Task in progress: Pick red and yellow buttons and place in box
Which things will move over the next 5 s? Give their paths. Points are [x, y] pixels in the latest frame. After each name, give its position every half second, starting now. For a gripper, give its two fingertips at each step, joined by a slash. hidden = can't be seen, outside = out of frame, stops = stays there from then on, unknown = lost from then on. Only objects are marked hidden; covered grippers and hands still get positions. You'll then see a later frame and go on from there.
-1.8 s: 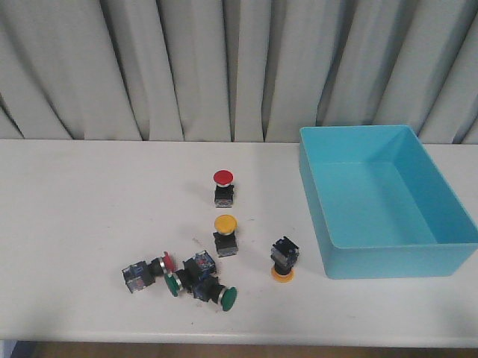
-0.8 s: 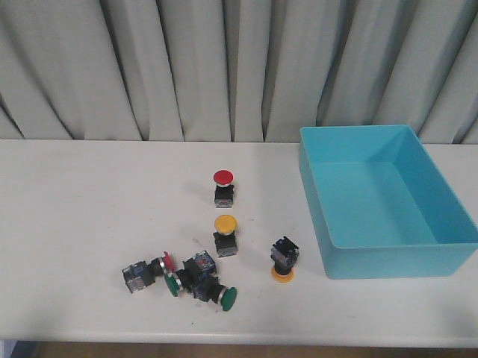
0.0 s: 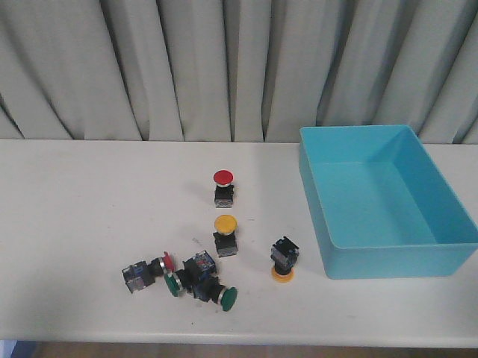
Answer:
red push button: [224, 189] [224, 189] [224, 189] [224, 189] [224, 189] [224, 189] [224, 189] [224, 189] [225, 189] [223, 185] [214, 153]
robot's left gripper: outside outside outside outside/[12, 235] [99, 177]/[124, 203] [176, 176]/[190, 199] [212, 168]/[221, 189] [220, 178]/[227, 198] [233, 186]/[238, 204] [233, 186]/[238, 200] [222, 142]/[229, 154]

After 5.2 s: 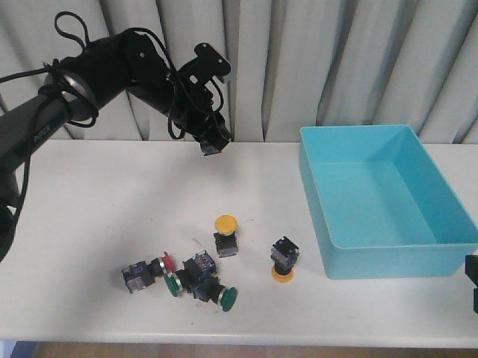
red push button: [210, 136] [192, 111] [168, 122] [165, 160] [179, 200] [193, 239] [198, 224] [199, 222] [199, 222] [199, 222] [199, 215]
robot's left gripper: [217, 127]/[227, 138] [199, 106]/[212, 115] [173, 95]/[190, 107] [131, 178]/[152, 185] [143, 230]/[162, 234] [196, 221]/[211, 224] [199, 205]/[213, 202] [200, 205]/[214, 202] [200, 205]/[214, 202] [200, 205]/[214, 202] [193, 203]/[219, 202]
robot's right gripper: outside outside outside outside outside outside [395, 290]/[424, 256] [244, 275]/[258, 230] [194, 257]/[210, 218] [195, 254]/[208, 221] [195, 250]/[209, 218]

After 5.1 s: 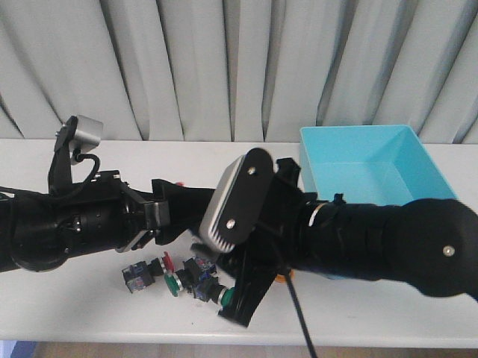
red push button: [199, 213] hidden hidden hidden [381, 223] stops
robot's left gripper: [192, 202]/[218, 200] [181, 225]/[208, 239] [152, 231]/[177, 262] [150, 228]/[176, 259] [150, 228]/[176, 258] [149, 227]/[176, 257] [149, 227]/[176, 257] [149, 227]/[175, 257] [128, 225]/[151, 261] [78, 236]/[111, 260] [149, 214]/[175, 243]
robot's right gripper: [201, 243]/[215, 212] [322, 190]/[340, 175] [401, 218]/[424, 215] [376, 227]/[397, 225] [371, 231]/[394, 229] [382, 189]/[408, 188] [426, 212]/[459, 207] [423, 297]/[453, 279] [405, 289]/[435, 269] [405, 289]/[434, 269] [401, 287]/[430, 268]

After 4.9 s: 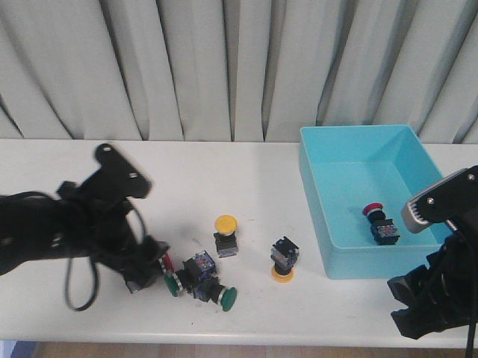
yellow push button: [226, 236] [226, 236] [226, 236] [226, 237] [226, 204] [198, 214] [165, 237] [204, 223] [215, 222] [215, 223] [214, 226]
robot's left gripper: [129, 219]/[156, 248] [203, 216]/[225, 243] [221, 222]/[233, 252] [225, 231]/[230, 248] [221, 201]/[232, 215] [156, 187]/[172, 201] [122, 237]/[142, 247] [198, 219]/[213, 227] [207, 218]/[222, 224] [208, 219]/[223, 225] [210, 226]/[229, 237]
robot's right gripper: [401, 287]/[430, 268] [400, 287]/[430, 267] [400, 286]/[429, 266] [400, 286]/[429, 266] [400, 286]/[429, 266] [400, 286]/[429, 266] [386, 284]/[416, 259] [295, 293]/[312, 255] [220, 265]/[234, 216] [220, 257]/[231, 222] [221, 260]/[231, 224]

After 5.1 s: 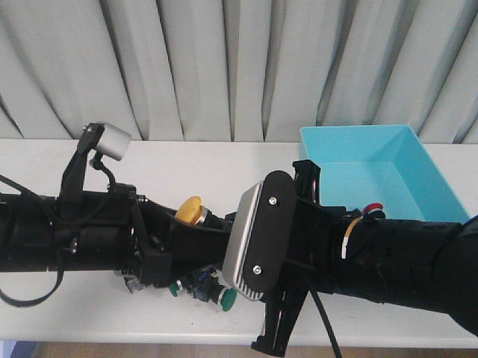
yellow push button: [214, 227] [326, 175] [396, 181] [379, 194] [361, 207] [350, 215] stops
robot's left gripper: [209, 230]/[231, 245] [181, 246]/[202, 279] [117, 245]/[144, 276] [111, 251]/[138, 282] [110, 251]/[137, 282] [110, 251]/[137, 281] [110, 251]/[137, 281] [110, 251]/[137, 282] [117, 259]/[130, 273] [123, 266]/[123, 266] [111, 256]/[111, 256]
robot's right gripper: [221, 259]/[231, 224] [323, 196]/[342, 179] [382, 204]/[404, 201] [352, 211]/[371, 210] [345, 219]/[363, 218] [357, 188]/[378, 187] [366, 141]/[393, 134] [416, 270]/[446, 258] [432, 307]/[447, 301] [439, 310]/[439, 310] [439, 310]/[439, 310]

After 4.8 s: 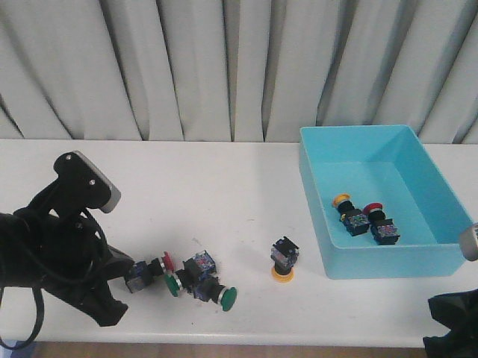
robot's left gripper: [123, 266]/[123, 266] [41, 240]/[41, 240] outside outside outside outside stops
robot's right gripper: [439, 310]/[439, 310] [439, 310]/[439, 310] [439, 310]/[439, 310] [439, 310]/[439, 310] [439, 310]/[439, 310] [439, 310]/[439, 310] [439, 310]/[439, 310] outside outside outside outside

